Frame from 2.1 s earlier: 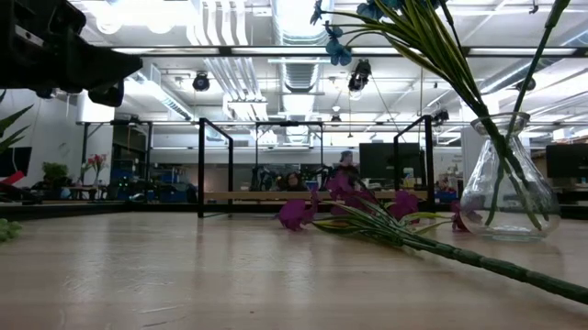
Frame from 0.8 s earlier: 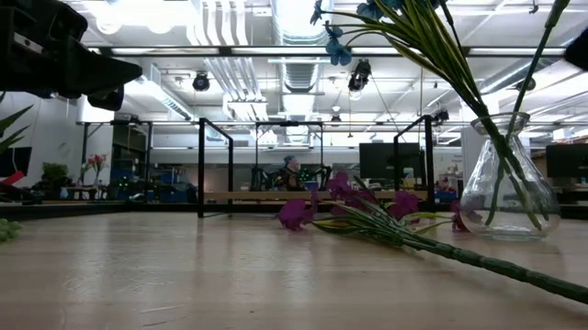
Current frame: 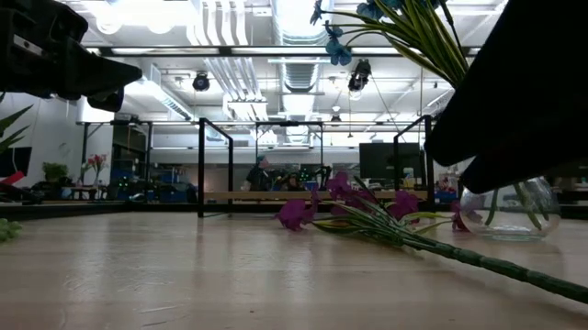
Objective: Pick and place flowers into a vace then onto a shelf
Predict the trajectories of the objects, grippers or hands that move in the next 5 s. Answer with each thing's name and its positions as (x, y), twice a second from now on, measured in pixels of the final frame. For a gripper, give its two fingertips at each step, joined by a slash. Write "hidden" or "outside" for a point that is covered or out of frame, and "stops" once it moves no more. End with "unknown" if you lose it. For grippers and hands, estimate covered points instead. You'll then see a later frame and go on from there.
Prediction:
purple flower stem: (395, 227) (395, 227) (395, 227) (393, 228) (388, 229) (381, 230) (375, 231) (366, 232) (357, 233) stops
red tulip: (542, 46) (542, 46) (542, 46) (542, 46) (538, 46) (532, 46) (527, 46) (527, 46) (526, 46) hidden hidden
robot's right gripper: (435, 155)/(463, 182) (406, 165)/(438, 180) (385, 209)/(420, 212) (366, 230)/(405, 231) (390, 254)/(425, 251) (443, 278)/(448, 275) outside outside (542, 264)/(524, 248) (461, 228)/(456, 214) (454, 255)/(451, 239)

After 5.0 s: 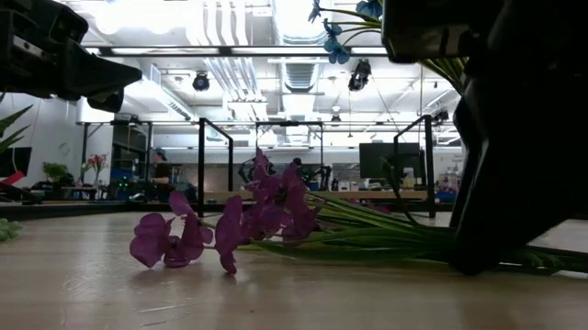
purple flower stem: (354, 233) (347, 211) hidden hidden hidden hidden hidden hidden (482, 2) stops
robot's right gripper: (454, 255)/(451, 239) (469, 256)/(468, 255) (431, 24)/(430, 24) outside outside outside outside outside outside outside outside

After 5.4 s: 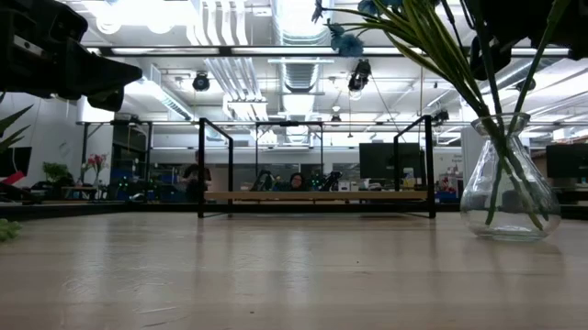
purple flower stem: (480, 5) (482, 9) (480, 14) (485, 18) (510, 23) (514, 27) (513, 30) (512, 33) (511, 37) stops
blue flower stem: (442, 60) (445, 62) (449, 64) (450, 64) (450, 66) (450, 67) (451, 69) (451, 72) stops
red tulip: (543, 46) (547, 46) (540, 46) (541, 46) (543, 46) (545, 46) (533, 45) (518, 45) (503, 44) stops
robot's right gripper: outside (468, 7)/(468, 8) (467, 28)/(466, 28) (483, 19)/(455, 42) outside/(480, 30) (534, 13)/(482, 51) (550, 30)/(477, 72) (543, 34)/(486, 76) (552, 48)/(500, 86) outside/(537, 100) outside/(548, 136)

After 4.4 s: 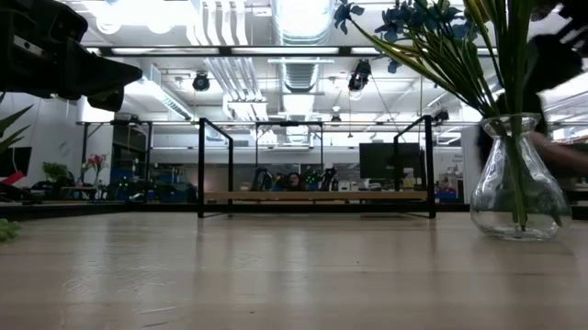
robot's right gripper: (583, 51)/(524, 90) outside/(548, 129) (564, 145)/(532, 166) outside/(578, 146) outside outside outside outside/(573, 137) (527, 139)/(518, 144) (496, 133)/(498, 140) (498, 138)/(499, 142)

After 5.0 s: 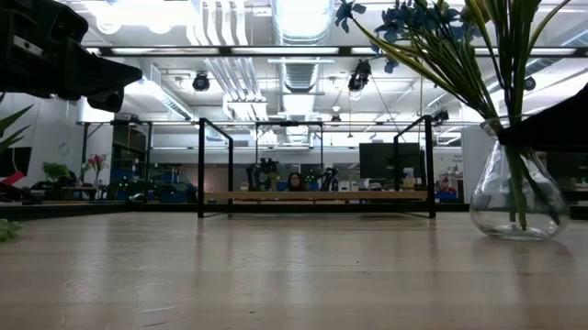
purple flower stem: (510, 34) (481, 41) (418, 112) (354, 183) (340, 200) (340, 201) (340, 201) (341, 201) (339, 201) (334, 199) (330, 197)
clear glass vase: (517, 183) (517, 181) (497, 189) (476, 197) (472, 199) (472, 199) (472, 199) (474, 199) (473, 199) (471, 199) (465, 197)
blue flower stem: (453, 74) (432, 90) (394, 143) (357, 197) (348, 207) (347, 207) (347, 207) (349, 207) (347, 206) (344, 205) (341, 202)
red tulip: (503, 42) (480, 46) (412, 114) (344, 182) (329, 206) (328, 208) (328, 208) (329, 208) (328, 208) (324, 207) (320, 205)
robot's right gripper: (498, 138)/(499, 142) (498, 139)/(499, 141) (498, 137)/(498, 139) (500, 143)/(500, 144) (482, 135)/(484, 136) (419, 140)/(427, 144) (410, 179)/(408, 177) (424, 217)/(421, 210) (422, 221)/(421, 217) (420, 221)/(419, 217) (414, 219)/(413, 214)

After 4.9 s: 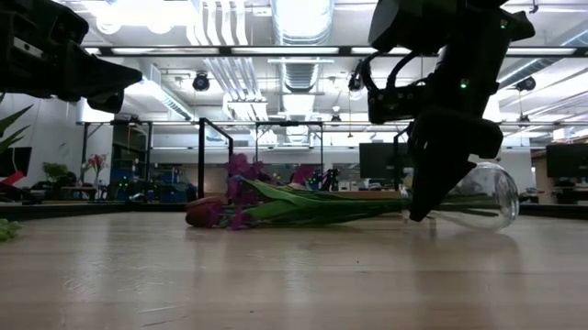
purple flower stem: (330, 197) (329, 196) (326, 194) (328, 192) (322, 192) (314, 184) (306, 175) (299, 166) hidden hidden hidden
clear glass vase: (466, 197) (464, 196) (465, 194) (470, 193) (460, 193) (452, 192) (444, 190) (436, 188) (423, 138) (410, 88) (397, 39)
blue flower stem: (341, 203) (340, 202) (337, 199) (339, 197) (333, 197) (325, 192) (317, 187) (310, 182) (318, 122) (327, 62) (335, 2)
red tulip: (320, 205) (319, 204) (316, 203) (317, 201) (311, 201) (303, 192) (295, 182) (287, 173) hidden hidden hidden
robot's right gripper: (414, 220)/(414, 215) (411, 215)/(412, 210) (409, 203)/(410, 202) (414, 200)/(415, 200) (405, 197)/(405, 198) (387, 189)/(388, 191) (381, 182)/(383, 187) (382, 171)/(383, 175) (377, 124)/(378, 131) (384, 69)/(385, 79) (368, 9)/(370, 20)

